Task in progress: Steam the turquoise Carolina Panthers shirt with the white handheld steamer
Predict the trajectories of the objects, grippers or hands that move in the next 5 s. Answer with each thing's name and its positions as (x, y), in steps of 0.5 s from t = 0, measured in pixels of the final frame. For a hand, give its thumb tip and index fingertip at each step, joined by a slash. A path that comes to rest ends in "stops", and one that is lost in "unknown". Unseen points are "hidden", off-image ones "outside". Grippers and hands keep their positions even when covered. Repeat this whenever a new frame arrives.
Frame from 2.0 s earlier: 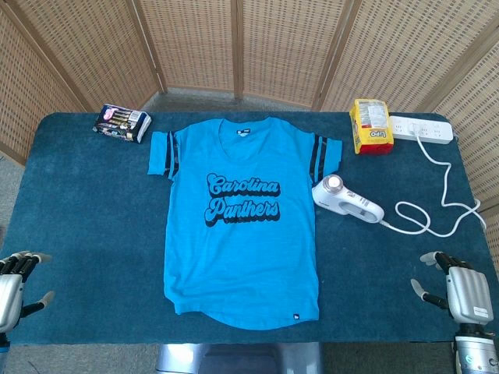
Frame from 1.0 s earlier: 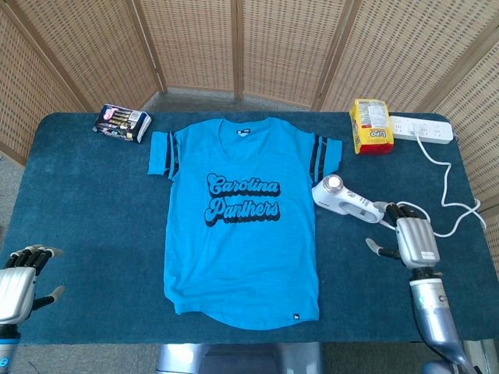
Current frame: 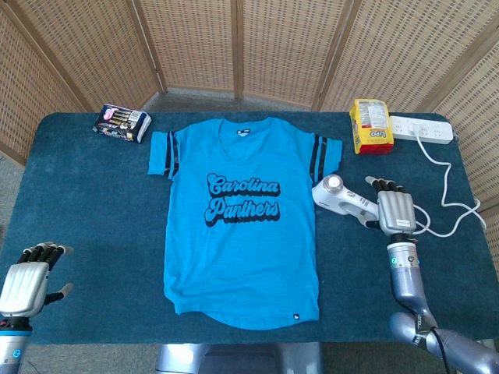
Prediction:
white handheld steamer: (345, 199) (347, 199) (351, 197) stops
left robot hand: (73, 284)/(73, 250) (74, 285)/(75, 251) (75, 285)/(77, 251) (75, 286)/(77, 252) (73, 287)/(74, 252) (71, 288)/(73, 252) (70, 288)/(71, 253) (70, 289)/(70, 254) (72, 289)/(73, 254) (74, 287)/(76, 253) (83, 285)/(87, 251)
right robot hand: (359, 217)/(366, 179) (365, 211)/(374, 175) (376, 206)/(386, 170) (373, 205)/(381, 169) (369, 204)/(377, 170) (368, 203)/(375, 171) (369, 203)/(374, 173) (370, 203)/(371, 179) (368, 205)/(368, 184) (364, 208)/(366, 186) (365, 209)/(369, 187)

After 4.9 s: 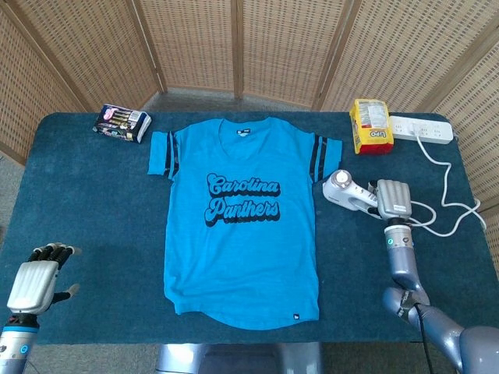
left robot hand: (79, 285)/(81, 251) (102, 287)/(111, 253) (149, 307)/(164, 276) (161, 304)/(179, 279) (169, 299)/(182, 284) (172, 295)/(180, 284) (173, 290)/(181, 280) (191, 315)/(186, 283) (183, 314)/(183, 283) (173, 313)/(179, 284) (174, 309)/(184, 282)
right robot hand: (365, 209)/(369, 187) (364, 210)/(368, 189) (367, 210)/(372, 188) (369, 211)/(374, 189) (370, 212)/(374, 190) (368, 213)/(372, 190) (366, 214)/(370, 191) (368, 215)/(373, 192) (369, 216)/(373, 193) (369, 217)/(374, 193) (372, 217)/(378, 193)

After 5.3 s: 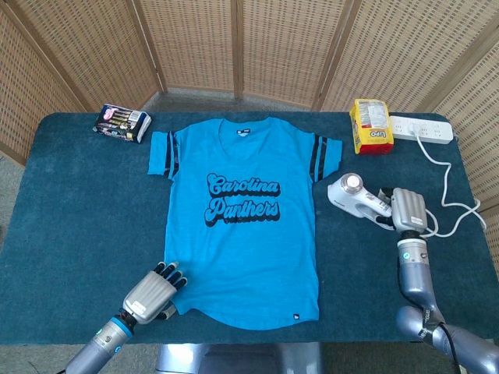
white handheld steamer: (361, 202) (360, 202) (348, 204) (332, 220) (313, 229) (292, 236) (286, 239) (295, 239) (278, 241) (271, 242) (282, 240)
left robot hand: (175, 307)/(186, 281) (178, 304)/(189, 273) (174, 300)/(183, 268) (173, 298)/(182, 266) (174, 297)/(182, 265) (176, 297)/(184, 265) (176, 297)/(184, 265) (177, 297)/(184, 265) (176, 296)/(184, 264) stops
right robot hand: (374, 217)/(380, 193) (373, 218)/(379, 194) (363, 221)/(367, 196) (348, 233)/(349, 208) (328, 242)/(327, 219) (308, 249)/(305, 226) (303, 251)/(299, 228) (313, 251)/(309, 227) (296, 253)/(291, 229) (288, 253)/(283, 229) (299, 251)/(295, 227)

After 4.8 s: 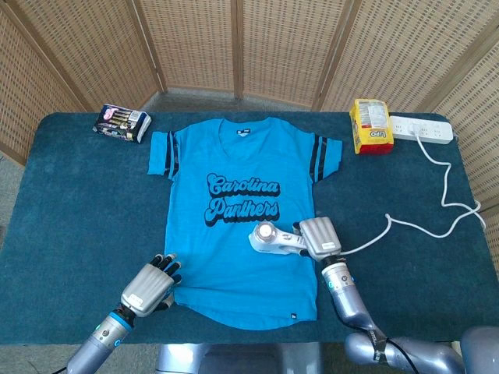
white handheld steamer: (281, 241) (285, 238) (267, 238) (272, 230) (291, 210) (293, 213) (288, 226) (285, 243) (286, 252) (291, 229) (291, 216)
right robot hand: (298, 252)/(294, 228) (302, 249)/(297, 226) (285, 249)/(280, 226) (288, 238)/(283, 215) (303, 220)/(301, 195) (305, 223)/(303, 199) (303, 235)/(300, 212) (302, 252)/(298, 227) (303, 260)/(299, 235) (305, 239)/(303, 214) (304, 226)/(303, 202)

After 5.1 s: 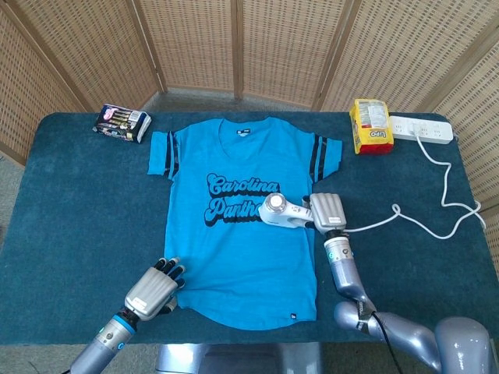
white handheld steamer: (291, 213) (280, 229) (273, 253) (287, 249) (320, 228) (354, 216) (373, 218) (375, 222) (375, 225) stops
left robot hand: (177, 300)/(184, 268) (177, 300)/(185, 268) (178, 300)/(186, 269) (177, 300)/(185, 269) (177, 300)/(184, 269) (177, 301)/(185, 269) (177, 302)/(185, 270) (175, 306)/(183, 271) (169, 310)/(181, 271) (157, 306)/(171, 261) (129, 300)/(135, 250)
right robot hand: (303, 224)/(302, 200) (294, 240)/(292, 216) (290, 262)/(284, 238) (303, 256)/(298, 231) (333, 235)/(333, 209) (367, 225)/(371, 200) (386, 228)/(392, 203) (388, 233)/(391, 207) (387, 236)/(386, 210) (381, 239)/(386, 208) (382, 242)/(393, 212)

